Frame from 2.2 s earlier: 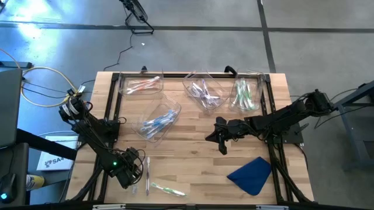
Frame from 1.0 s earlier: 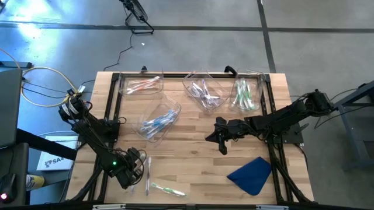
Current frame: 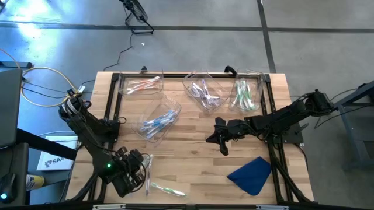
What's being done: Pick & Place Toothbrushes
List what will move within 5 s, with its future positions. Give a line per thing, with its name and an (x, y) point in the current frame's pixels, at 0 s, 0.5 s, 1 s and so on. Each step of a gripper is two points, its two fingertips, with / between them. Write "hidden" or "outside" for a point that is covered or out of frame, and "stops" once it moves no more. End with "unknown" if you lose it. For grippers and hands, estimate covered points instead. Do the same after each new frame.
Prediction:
green wrapped toothbrush: (142, 169) (158, 162) (180, 146) (193, 138) (200, 133) (207, 133) (208, 133) (209, 133) (210, 132) (217, 124) (233, 104)
robot's left gripper: (140, 165)/(140, 165) (158, 158)/(158, 158) (187, 142)/(187, 142) (201, 136)/(201, 136) (207, 133)/(207, 133) (214, 131)/(214, 131) (214, 131)/(214, 131) (214, 130)/(214, 131) (212, 124)/(211, 131) (206, 122)/(205, 130) (204, 123)/(204, 130)
robot's right gripper: (206, 141)/(206, 141) (204, 143)/(204, 143) (205, 146)/(204, 145) (204, 142)/(201, 133) (204, 139)/(201, 128) (204, 141)/(202, 132) (203, 137)/(203, 136) (203, 137)/(203, 137) (202, 137)/(202, 136) (206, 129)/(206, 128) (221, 110)/(221, 110)

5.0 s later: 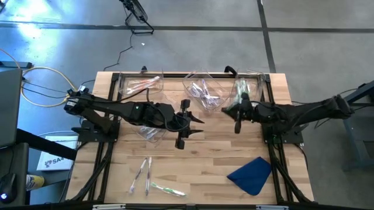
green wrapped toothbrush: (233, 104) (239, 93) (242, 87) (242, 90) (241, 93) stops
robot's left gripper: (204, 123)/(204, 130) (204, 123)/(204, 130) (203, 124)/(201, 131) (203, 123)/(201, 130) (202, 123)/(201, 130) (199, 124)/(198, 131) (186, 133)/(185, 140) (177, 159)/(176, 165) (170, 166)/(170, 172) (158, 174)/(160, 179) (147, 174)/(151, 178)
robot's right gripper: (221, 110)/(221, 110) (233, 94)/(233, 94) (237, 88)/(237, 88) (238, 92)/(240, 91) (238, 87)/(244, 85) (234, 93)/(235, 92) (229, 119)/(229, 119) (221, 133)/(221, 133) (220, 142)/(220, 141) stops

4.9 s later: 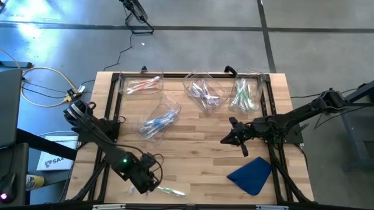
purple wrapped toothbrush: (148, 176) hidden hidden hidden hidden hidden hidden (153, 175) (155, 172) (164, 165) (187, 154)
robot's left gripper: (149, 174)/(152, 178) (146, 177)/(150, 181) (147, 178)/(151, 181) (146, 175)/(150, 178) (148, 176)/(152, 179) (148, 177)/(152, 180) (149, 177)/(152, 179) (152, 176)/(152, 176) (156, 172)/(156, 172) (162, 167)/(162, 167) (179, 158)/(179, 158)

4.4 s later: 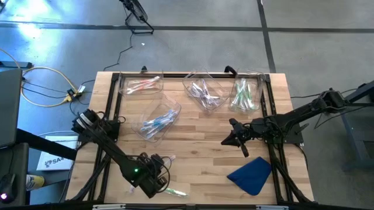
purple wrapped toothbrush: (160, 167) (183, 156) (206, 145) (214, 138) (218, 132) (220, 130) (221, 129) (221, 127) (220, 126) (219, 124) (214, 104)
robot's left gripper: (160, 168)/(160, 168) (175, 161)/(175, 161) (205, 145)/(205, 145) (217, 133)/(217, 133) (221, 130)/(221, 130) (220, 129)/(220, 129) (220, 129)/(220, 129) (220, 130)/(220, 132) (218, 125)/(218, 133) (213, 120)/(213, 127) (199, 122)/(201, 129)
robot's right gripper: (221, 143)/(221, 143) (221, 143)/(221, 143) (221, 143)/(221, 143) (221, 139)/(219, 134) (219, 137)/(217, 128) (212, 136)/(210, 128) (211, 133)/(211, 132) (211, 133)/(211, 132) (211, 133)/(211, 132) (210, 131)/(210, 130) (206, 110)/(207, 110)

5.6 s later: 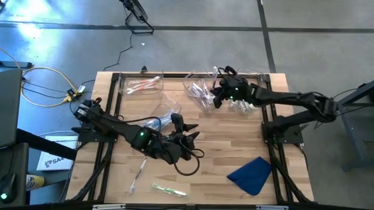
purple wrapped toothbrush: (213, 85) (206, 92) stops
robot's left gripper: (198, 124)/(199, 131) (198, 124)/(199, 131) (198, 124)/(199, 131) (198, 124)/(199, 131) (197, 124)/(199, 131) (198, 124)/(199, 131) (201, 135)/(200, 142) (201, 153)/(199, 160) (199, 153)/(197, 161) (200, 144)/(198, 151) (182, 139)/(184, 145)
robot's right gripper: (210, 90)/(211, 90) (209, 94)/(209, 94) (207, 95)/(210, 92) (206, 94)/(209, 90) (213, 91)/(213, 87) (216, 108)/(215, 105) (218, 127)/(218, 127) (218, 143)/(218, 142) (215, 149)/(215, 148) stops

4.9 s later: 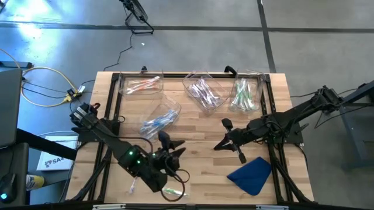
robot's left gripper: (186, 141)/(187, 147) (176, 157)/(176, 164) (185, 171)/(184, 179) (184, 171)/(184, 179) (171, 179)/(172, 185) (146, 172)/(149, 177) (138, 178)/(141, 182) (136, 175)/(140, 179) (137, 172)/(141, 176) (139, 174)/(143, 179) (141, 175)/(142, 178)

